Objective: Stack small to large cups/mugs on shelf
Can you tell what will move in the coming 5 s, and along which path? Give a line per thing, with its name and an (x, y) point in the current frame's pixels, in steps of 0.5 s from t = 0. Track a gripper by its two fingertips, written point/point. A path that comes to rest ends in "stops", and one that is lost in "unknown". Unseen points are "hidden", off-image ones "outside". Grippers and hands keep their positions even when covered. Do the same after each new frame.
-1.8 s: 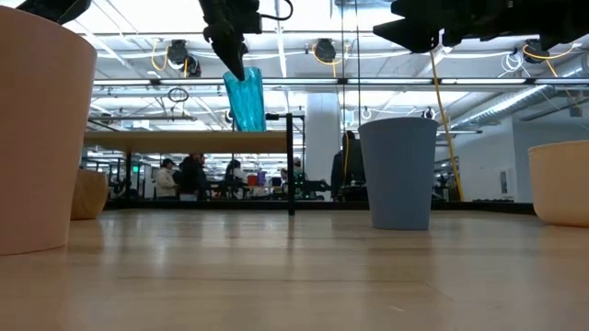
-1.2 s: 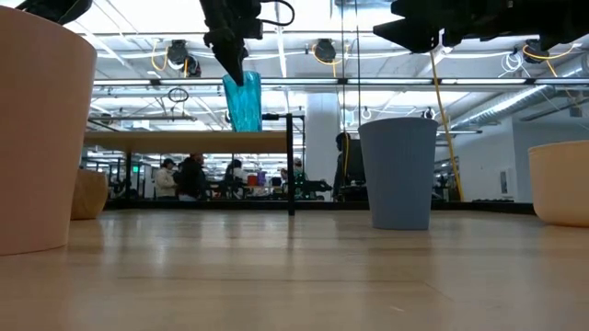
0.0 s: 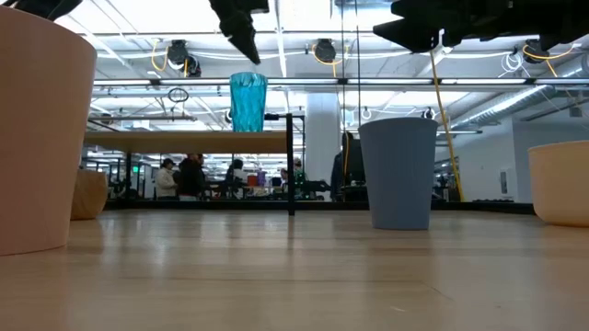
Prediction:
gray ribbed cup: (399, 173) (399, 173) (399, 173) (399, 173) (399, 173) (399, 173) (399, 173) (399, 173) (399, 173) (393, 172) (383, 171)
robot's left gripper: (260, 61)/(259, 61) outside outside outside outside outside outside outside (314, 15)/(310, 9) (338, 25)/(333, 18) (337, 26)/(332, 19)
robot's right gripper: (393, 14)/(378, 31) (393, 12)/(378, 35) (412, 17)/(395, 52) (443, 51)/(417, 81) (443, 51)/(414, 74) (445, 56)/(413, 72) (459, 76)/(426, 92) (458, 69)/(431, 89) (466, 120)/(443, 135) (443, 155)/(416, 164) (415, 152)/(388, 161)

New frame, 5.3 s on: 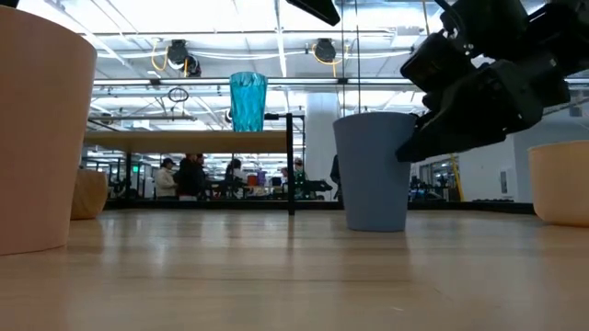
gray ribbed cup: (375, 170) (373, 170) (369, 171) (369, 117) (385, 86) (390, 88) (391, 86) (392, 84) (382, 67) (345, 43) (292, 26)
robot's left gripper: (337, 23)/(332, 16) (337, 23)/(332, 17) (337, 18)/(332, 12) (337, 9)/(331, 1) outside (377, 8)/outside (377, 38)/(369, 29) (376, 47)/(374, 46) (367, 45)/(367, 45) outside outside
robot's right gripper: (398, 158)/(373, 165) (389, 168)/(365, 171) (372, 164)/(357, 167) (371, 110)/(356, 122) (386, 76)/(371, 94) (394, 75)/(378, 97) (394, 74)/(377, 96) (394, 74)/(376, 95) (396, 69)/(374, 96) (412, 62)/(388, 83) (418, 68)/(392, 85)

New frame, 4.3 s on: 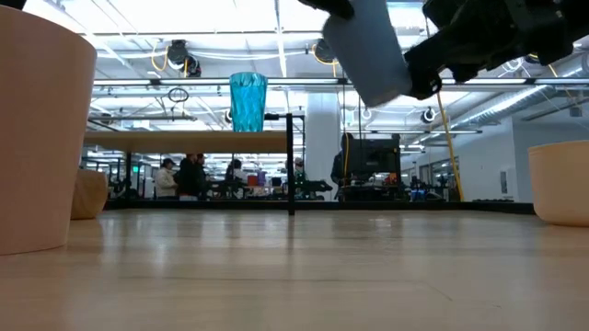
gray ribbed cup: (366, 50) (313, 32) (260, 15) (219, 16) (196, 39) (187, 60) (193, 91) (198, 109) (201, 119) stops
robot's left gripper: (351, 15)/(351, 14) outside outside outside (196, 19)/(196, 18) (189, 39)/(189, 39) (197, 74)/(198, 74) (206, 103)/(206, 103) (206, 108)/(207, 107) (208, 106)/(209, 105) (209, 76)/(211, 75)
robot's right gripper: (404, 63)/(382, 87) (416, 64)/(391, 83) stops

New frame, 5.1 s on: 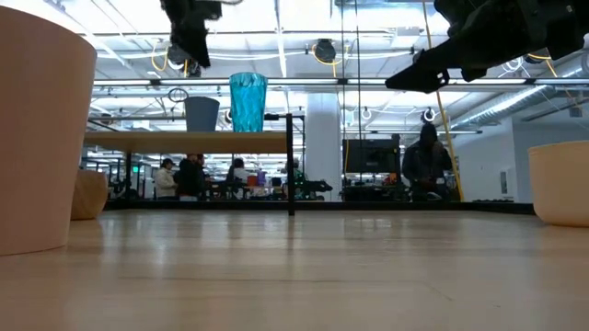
robot's left gripper: (207, 65)/(209, 65) outside outside outside outside outside outside outside outside outside outside
robot's right gripper: (417, 66)/(391, 83) (415, 61)/(391, 84) (411, 52)/(391, 83) (410, 46)/(391, 80) (414, 2)/(392, 39) outside/(416, 8) outside/(454, 30) outside/(479, 35) outside/(533, 2) outside outside

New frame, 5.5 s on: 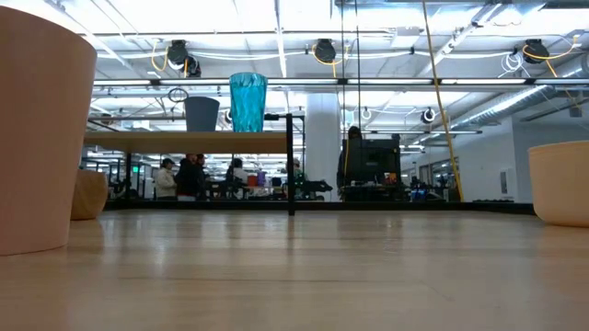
clear glass cup: hidden hidden hidden hidden hidden hidden (467, 11) hidden (327, 0) hidden hidden
robot's right gripper: outside outside outside outside outside outside (457, 8)/(457, 8) outside (349, 0)/(349, 0) outside outside

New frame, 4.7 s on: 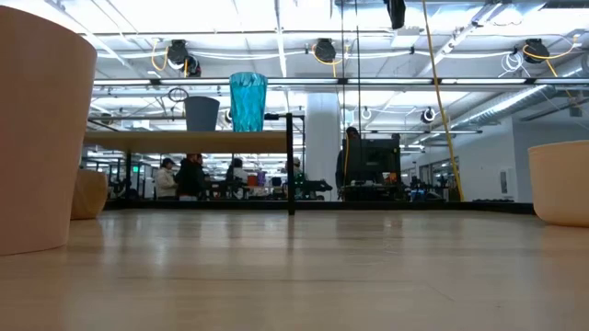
robot's right gripper: outside outside outside outside outside outside/(395, 4) outside/(403, 11) outside/(391, 9) outside outside outside

